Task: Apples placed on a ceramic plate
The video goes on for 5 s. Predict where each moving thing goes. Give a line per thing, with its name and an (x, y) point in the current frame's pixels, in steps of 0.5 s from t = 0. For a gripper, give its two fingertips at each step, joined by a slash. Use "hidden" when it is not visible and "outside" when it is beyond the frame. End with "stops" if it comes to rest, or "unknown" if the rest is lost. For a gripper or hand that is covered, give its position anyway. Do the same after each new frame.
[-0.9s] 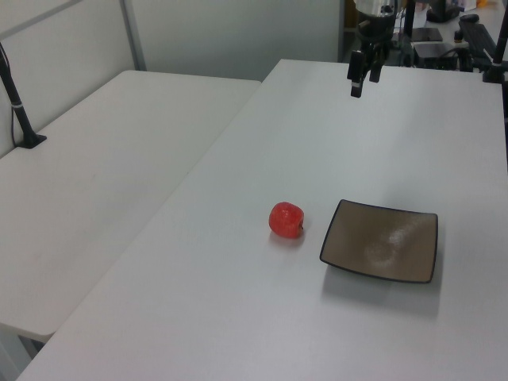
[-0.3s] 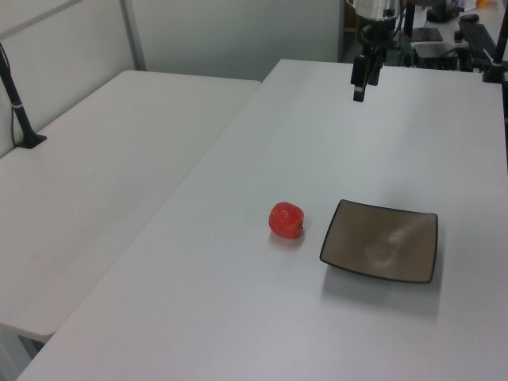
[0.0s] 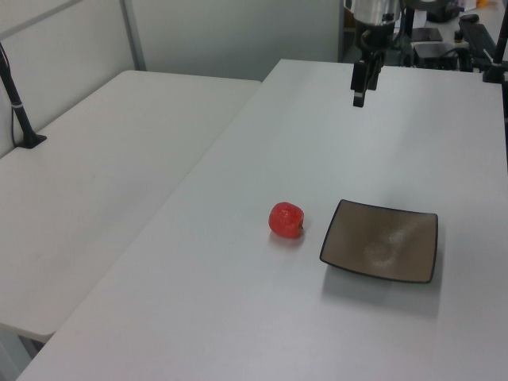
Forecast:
red apple: (287, 220) (287, 220) (287, 220) (287, 220) (287, 220) (287, 220) (287, 210) (284, 184) (312, 177) (337, 182) (352, 193)
gripper: (371, 91)/(358, 107) (350, 118)/(339, 135) (322, 157)/(306, 174) (306, 184)/(287, 203) (299, 193)/(281, 212) (299, 203)/(282, 224) (294, 207)/(282, 223) (288, 183)/(275, 198) (319, 165)/(308, 181) (344, 172)/(336, 190) (359, 183)/(355, 204)

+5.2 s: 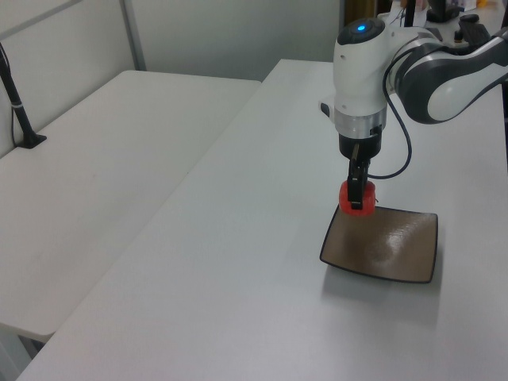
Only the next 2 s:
red apple: (357, 198) (405, 241) (364, 240) (374, 240) (374, 239)
gripper: (361, 184)/(356, 207) (362, 178)/(356, 208) (361, 174)/(354, 203) (366, 145)/(354, 167) (367, 94)/(352, 109)

